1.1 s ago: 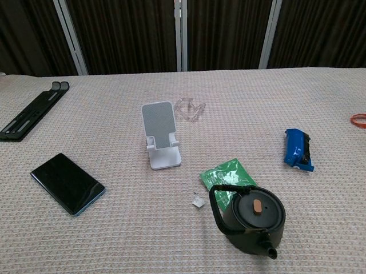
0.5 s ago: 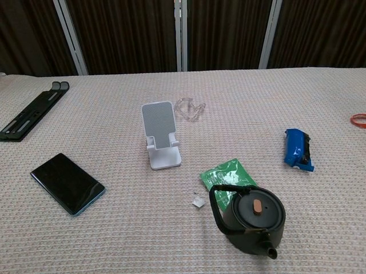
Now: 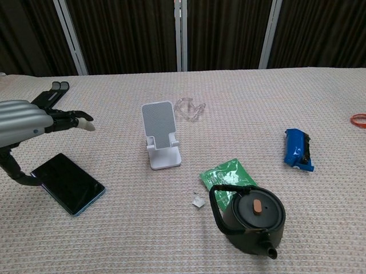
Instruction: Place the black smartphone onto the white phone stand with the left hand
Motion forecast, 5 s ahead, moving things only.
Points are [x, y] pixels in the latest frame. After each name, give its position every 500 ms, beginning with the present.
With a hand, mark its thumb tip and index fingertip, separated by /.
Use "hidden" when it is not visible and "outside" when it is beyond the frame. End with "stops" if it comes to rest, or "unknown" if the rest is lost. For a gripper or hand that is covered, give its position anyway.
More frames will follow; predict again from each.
black smartphone: [67, 184] [67, 184] [67, 185] [62, 155] [74, 94] [125, 70] [143, 95] [150, 103] [154, 104] [158, 106] [158, 107]
left robot hand: [40, 182]/[93, 128] [41, 194]/[94, 152] [49, 200]/[89, 170] [48, 175]/[87, 143] [61, 112]/[105, 89] [108, 78]/[157, 78] [125, 104]/[174, 107] [133, 111]/[182, 114] [137, 112]/[187, 114] [138, 112]/[194, 114] [131, 100]/[202, 87]

